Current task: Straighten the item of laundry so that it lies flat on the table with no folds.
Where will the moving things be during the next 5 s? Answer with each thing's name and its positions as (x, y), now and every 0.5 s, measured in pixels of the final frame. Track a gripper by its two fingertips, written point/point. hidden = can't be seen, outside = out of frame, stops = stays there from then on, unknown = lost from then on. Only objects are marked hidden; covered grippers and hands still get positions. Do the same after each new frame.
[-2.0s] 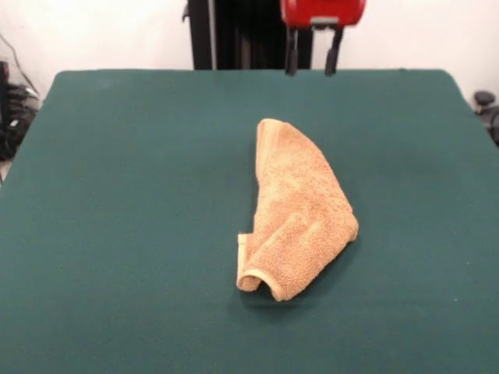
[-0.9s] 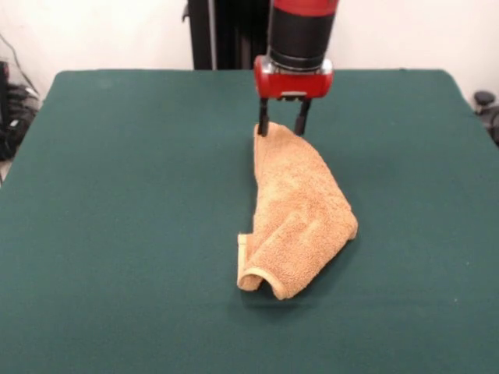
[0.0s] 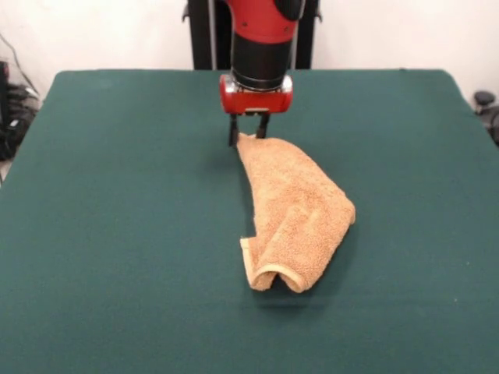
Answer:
orange towel: (294, 212) (295, 212) (299, 206) (304, 165) (309, 133) (325, 104) (362, 63) (386, 54) (392, 78) (378, 103) (359, 100)
gripper: (264, 156)/(241, 156) (253, 158)/(253, 158) (253, 147)/(253, 147) (288, 74)/(288, 74) (317, 25)/(317, 25) outside outside outside outside (338, 45)/(338, 45) (294, 63)/(294, 63)

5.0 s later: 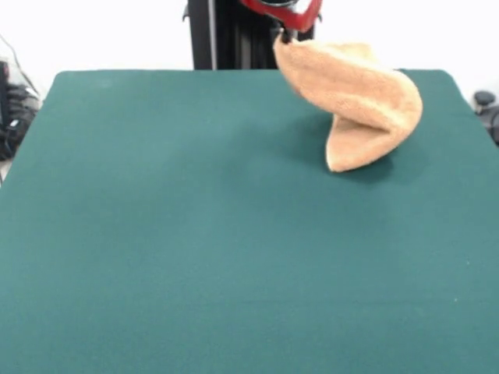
orange towel: (359, 100) (338, 101) (310, 110) (287, 120) (254, 141) (202, 156) (125, 183) (110, 206) (113, 212) stops
gripper: (286, 60)/(286, 60) (273, 52)/(273, 52) (246, 67)/(246, 67) (238, 78)/(238, 78) (222, 78)/(222, 78) (109, 51)/(109, 51) (42, 43)/(18, 32) (85, 49)/(52, 35) (154, 72)/(122, 62) (197, 127)/(165, 120) (223, 162)/(193, 154)

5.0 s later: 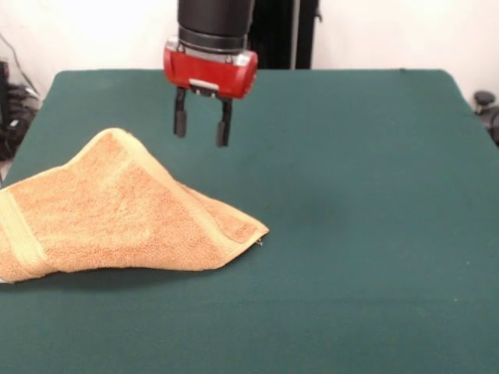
gripper: (218, 157)/(188, 150) (239, 177)/(212, 167) (249, 205)/(226, 192) (241, 232)/(221, 217) (236, 263)/(217, 247) (233, 280)/(214, 262) (240, 280)/(218, 260) (241, 281)/(219, 261) (241, 284)/(218, 263) (231, 276)/(230, 275) (231, 275)/(231, 275)

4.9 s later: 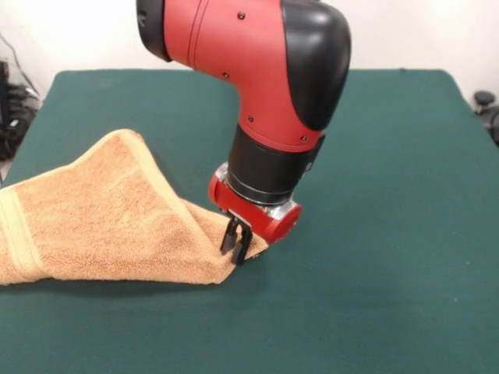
orange towel: (115, 219) (116, 207) (122, 188) (158, 171) (220, 163) (240, 156) (243, 174) (247, 195) (254, 202) (262, 204) (265, 204)
gripper: (231, 275)/(231, 275) (234, 259)/(234, 259) (245, 177)/(245, 177) (264, 109)/(264, 109) (298, 45)/(298, 45) (304, 22)/(304, 22) (287, 33)/(287, 33) (290, 101)/(290, 101) (318, 119)/(318, 119) (360, 135)/(360, 135) (368, 149)/(368, 149)

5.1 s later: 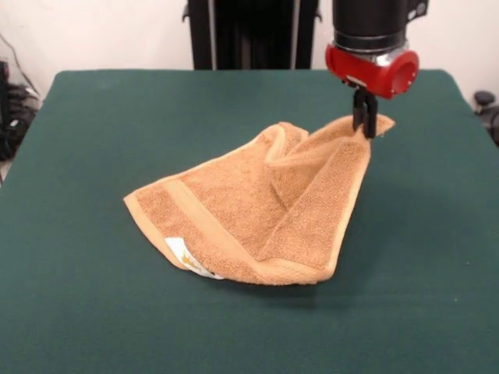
orange towel: (266, 204) (271, 199) (291, 191) (315, 178) (338, 166) (338, 178) stops
gripper: (368, 152)/(368, 152) (385, 147)/(385, 147) (399, 135)/(399, 135) (428, 111)/(428, 111) (441, 99)/(440, 99) (428, 110)/(407, 95) (424, 121)/(402, 106) (409, 148)/(386, 131) (407, 210)/(382, 191) (427, 288)/(400, 266) (414, 314)/(389, 290)

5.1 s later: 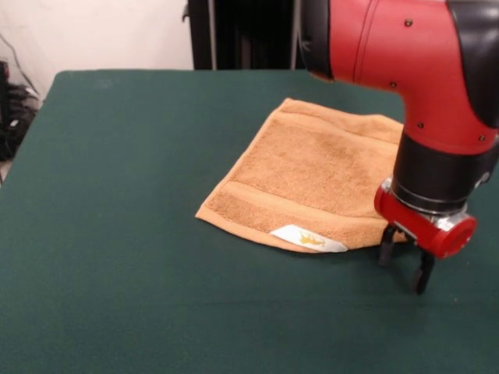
orange towel: (338, 178) (337, 178) (336, 175) (336, 174) (341, 184) (345, 191) stops
gripper: (412, 306)/(388, 283) (406, 287)/(382, 263) (405, 278)/(382, 254) (402, 272)/(380, 248) (384, 243)/(363, 219) (340, 225)/(323, 201) (341, 206)/(324, 183) (325, 171)/(308, 149) (294, 163)/(280, 142) (289, 158)/(275, 139) (300, 163)/(287, 145)

